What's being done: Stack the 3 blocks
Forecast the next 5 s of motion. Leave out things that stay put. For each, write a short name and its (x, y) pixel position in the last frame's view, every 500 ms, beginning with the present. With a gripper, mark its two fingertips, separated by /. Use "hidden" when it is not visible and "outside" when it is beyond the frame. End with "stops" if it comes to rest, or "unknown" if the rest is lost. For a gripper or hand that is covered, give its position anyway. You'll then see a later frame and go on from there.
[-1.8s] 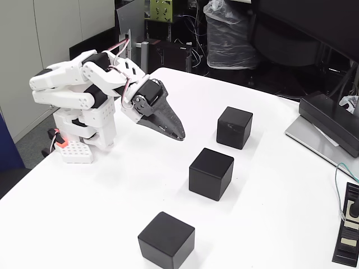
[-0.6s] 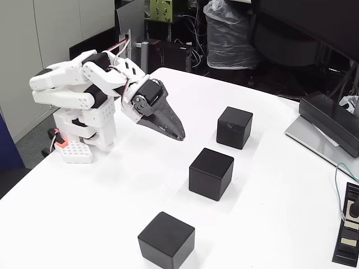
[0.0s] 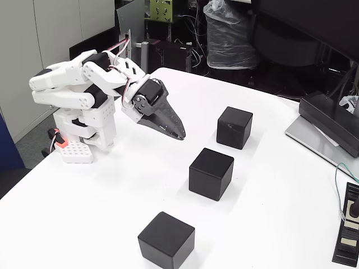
black cube: (211, 174) (211, 174) (211, 174) (211, 174) (211, 174) (211, 174) (211, 174) (211, 174) (213, 173) (216, 170) (225, 149)
gripper: (185, 138)/(185, 138) (182, 141)/(189, 135) (180, 123)/(194, 107) (182, 102)/(199, 84) (193, 115)/(215, 104) (192, 137)/(221, 131) (189, 164)/(223, 164) (192, 178)/(222, 180) (197, 178)/(222, 179) (197, 178)/(222, 179) (205, 158)/(229, 157)

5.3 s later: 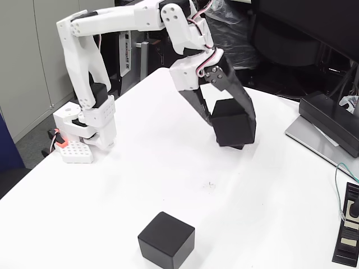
black cube: (233, 122) (233, 113) (233, 105) (234, 98) (236, 102) (237, 105) stops
gripper: (218, 127)/(242, 122) (220, 84)/(242, 77) (223, 93)/(244, 88) (221, 102)/(243, 99) (224, 109)/(246, 108) (224, 109)/(246, 108) (223, 109)/(249, 107) (216, 110)/(242, 109) (218, 109)/(244, 107) (227, 90)/(254, 84) (222, 124)/(255, 122)

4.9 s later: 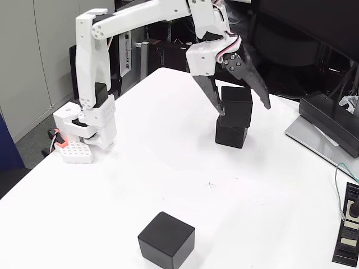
black cube: (167, 240) (167, 240) (166, 240) (164, 240) (160, 238) (159, 238) (169, 229) (205, 197) (238, 143) (257, 92) (254, 71)
gripper: (226, 116)/(258, 112) (166, 176)/(201, 183) (141, 214)/(174, 223) (146, 234)/(177, 242) (145, 235)/(175, 243) (142, 235)/(167, 241) (143, 234)/(168, 241) (185, 204)/(212, 209) (219, 135)/(249, 130) (247, 91)/(272, 80) (238, 52)/(258, 40)

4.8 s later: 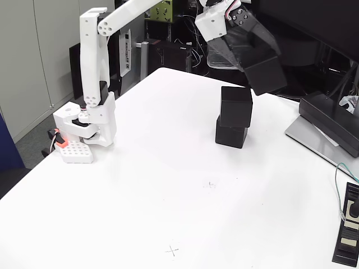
black cube: (262, 69) (245, 72) (231, 74) (229, 71) (228, 69) (228, 71) (231, 77) (234, 83) (236, 86) stops
gripper: (248, 72)/(270, 61) (224, 64)/(245, 54) (216, 76)/(238, 68) (216, 76)/(238, 68) (214, 70)/(234, 62) (214, 71)/(235, 62) (216, 77)/(238, 69) (217, 83)/(240, 76) (219, 82)/(249, 73) (218, 82)/(247, 73) (211, 50)/(238, 33)

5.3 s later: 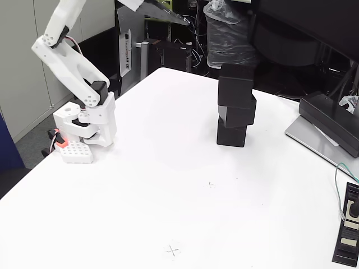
gripper: (193, 24)/(208, 8) (155, 6)/(155, 6) (150, 31)/(150, 30) (177, 97)/(177, 97) (184, 129)/(184, 129) (191, 134)/(191, 133) stops

